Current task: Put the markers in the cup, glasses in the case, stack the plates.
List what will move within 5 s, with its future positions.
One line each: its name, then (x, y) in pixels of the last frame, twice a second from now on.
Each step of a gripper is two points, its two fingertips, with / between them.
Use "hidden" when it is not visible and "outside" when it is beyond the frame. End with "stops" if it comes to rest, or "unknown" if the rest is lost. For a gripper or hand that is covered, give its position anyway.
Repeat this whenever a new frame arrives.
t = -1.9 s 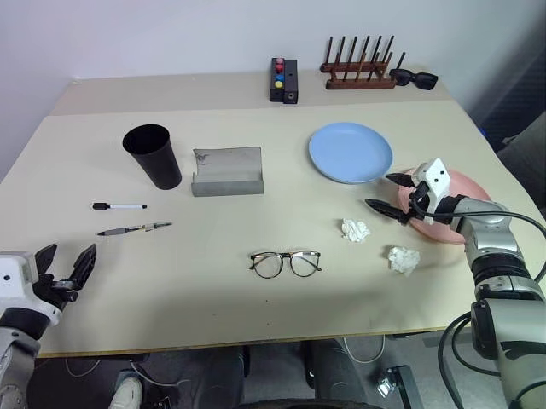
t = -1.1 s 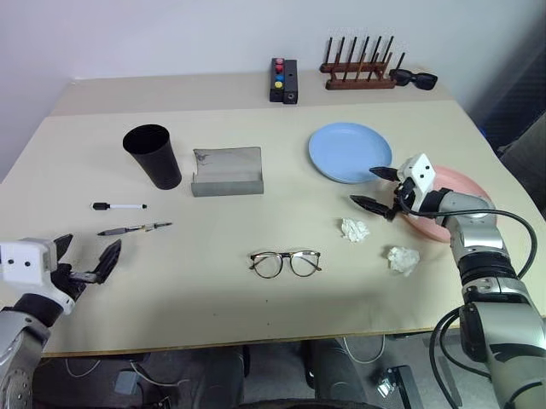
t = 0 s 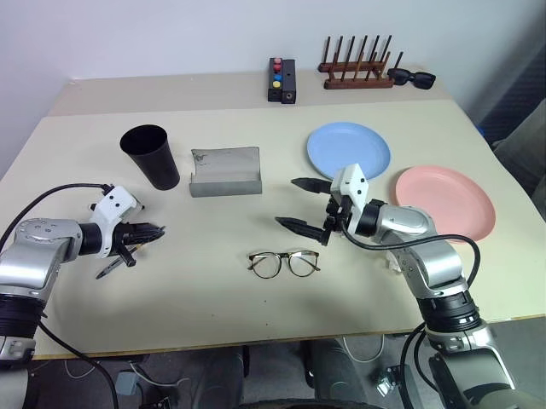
gray pen: (129, 253) (148, 201) (111, 93) (127, 110) hidden (148, 153) (159, 153) (159, 153) (159, 153) (159, 153) (153, 155)
white marker with black cap: (119, 206) (119, 206) (119, 206) (119, 206) (119, 206) (112, 209) (119, 205) (119, 205) hidden (51, 58) (110, 80)
left gripper: (164, 228)/(165, 232) (167, 170)/(169, 174) (102, 47)/(110, 49) (116, 67)/(124, 68) (115, 77)/(146, 78) (26, 91)/(68, 88) (41, 207)/(92, 182) (92, 213)/(125, 198) (98, 209)/(109, 203) (50, 72)/(58, 70) (100, 59)/(109, 57)
right gripper: (291, 181)/(275, 218) (273, 189)/(258, 228) (245, 158)/(222, 196) (238, 152)/(213, 190) (236, 151)/(211, 190) (235, 155)/(211, 194) (229, 158)/(205, 198) (228, 159)/(203, 199) (229, 159)/(204, 199) (228, 154)/(203, 193) (232, 146)/(206, 183)

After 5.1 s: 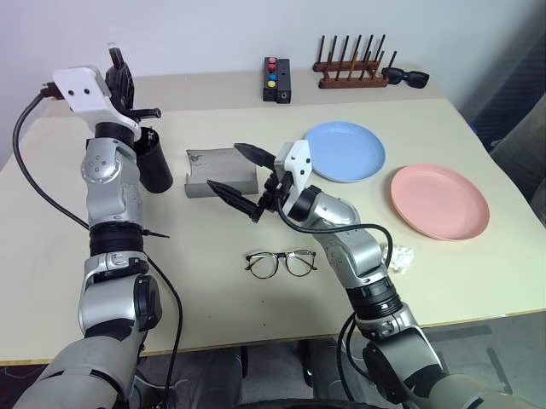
white marker with black cap: (125, 85) (128, 99) (131, 113) hidden hidden (141, 170) stops
gray glasses case: (222, 173) (222, 173) (222, 173) (222, 173) (222, 173) (222, 174) (222, 176) (234, 201) (238, 217) stops
left gripper: (115, 65)/(125, 62) (118, 80)/(128, 78) (121, 96)/(131, 93) (108, 96)/(139, 92) (172, 132)/(200, 147) (206, 171)/(225, 188) (213, 196)/(218, 201) (221, 223)/(225, 229) (223, 233)/(227, 242) (241, 215)/(241, 239) (291, 244)/(288, 271)
right gripper: (233, 145)/(206, 181) (234, 144)/(207, 180) (235, 144)/(207, 180) (235, 144)/(207, 180) (255, 155)/(233, 191) (264, 170)/(247, 208) (264, 186)/(249, 227) (266, 188)/(252, 229) (273, 191)/(259, 232) (301, 206)/(289, 247) (318, 224)/(311, 267)

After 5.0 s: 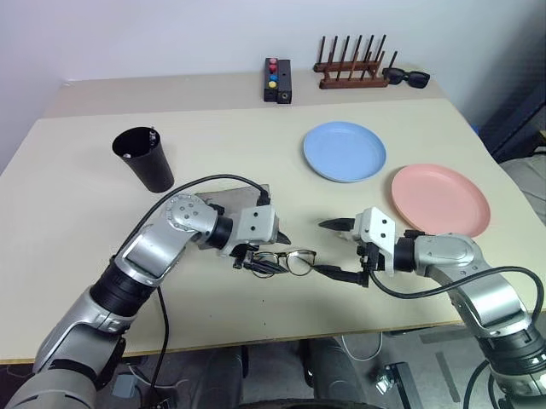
gray glasses case: (240, 218) (242, 218) (242, 218) (242, 218) (242, 218) (242, 218) (242, 219) (242, 224) (242, 228) (243, 234) (243, 234)
clear-lens eyeglasses: (281, 263) (285, 263) (291, 258) (272, 230) (248, 214) (243, 222) (239, 228) hidden hidden hidden hidden
left gripper: (291, 244)/(288, 271) (286, 247)/(284, 273) (292, 259)/(293, 264) (273, 230)/(274, 235) (252, 213)/(252, 221) (247, 220)/(247, 231) (241, 216)/(242, 238) (237, 215)/(238, 229) (233, 214)/(234, 220) (235, 217)/(237, 221) (251, 213)/(253, 217)
right gripper: (318, 224)/(311, 267) (322, 228)/(314, 269) (322, 228)/(312, 270) (331, 223)/(320, 264) (321, 223)/(310, 264) (312, 220)/(301, 261) (307, 219)/(295, 259) (305, 217)/(293, 258) (303, 215)/(291, 256) (303, 210)/(291, 251) (324, 184)/(308, 220)

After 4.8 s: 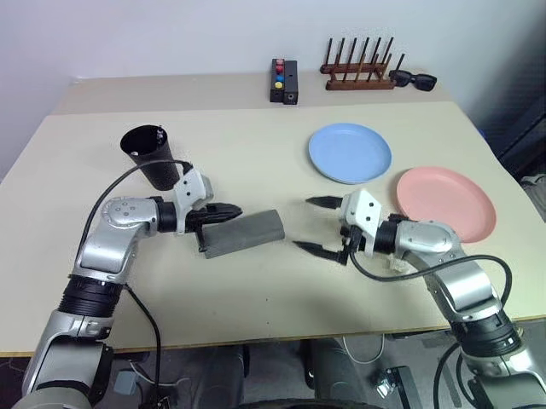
blue plate: (351, 153) (351, 153) (357, 148) (393, 136) (456, 195) (451, 201) stops
crumpled white tissue: hidden (355, 230) (355, 230) (355, 230) (355, 230) (355, 230) (357, 230) (359, 224) (396, 213) (445, 205) (445, 207)
left gripper: (241, 208)/(242, 212) (268, 220)/(269, 224) (271, 212)/(273, 216) (275, 210)/(276, 215) (289, 213)/(291, 216) (290, 210)/(292, 214) stops
right gripper: (305, 200)/(292, 241) (352, 158)/(334, 189) (355, 170)/(347, 183) (384, 170)/(378, 176) (445, 220)/(440, 232) (416, 206)/(403, 227) (378, 211)/(363, 233) (362, 218)/(355, 229) (400, 211)/(396, 218) (462, 189)/(438, 200) (414, 241)/(395, 262)

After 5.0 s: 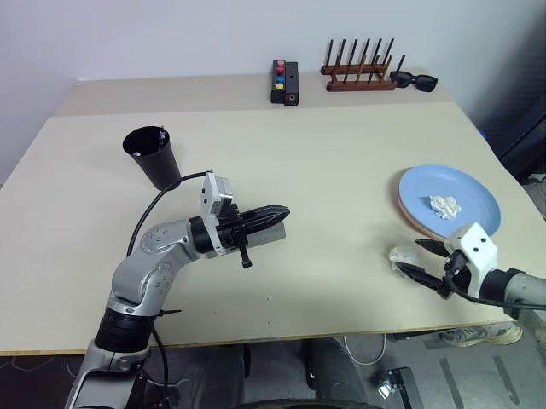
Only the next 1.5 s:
crumpled white tissue: (404, 260) (402, 251) (420, 230) (438, 210)
left gripper: (288, 208)/(290, 211) (289, 210)/(291, 213) (282, 205)/(283, 209) (274, 200)/(276, 204)
right gripper: (414, 241)/(395, 262) (412, 250)/(401, 257) (433, 212)/(413, 222) (454, 174)/(425, 187)

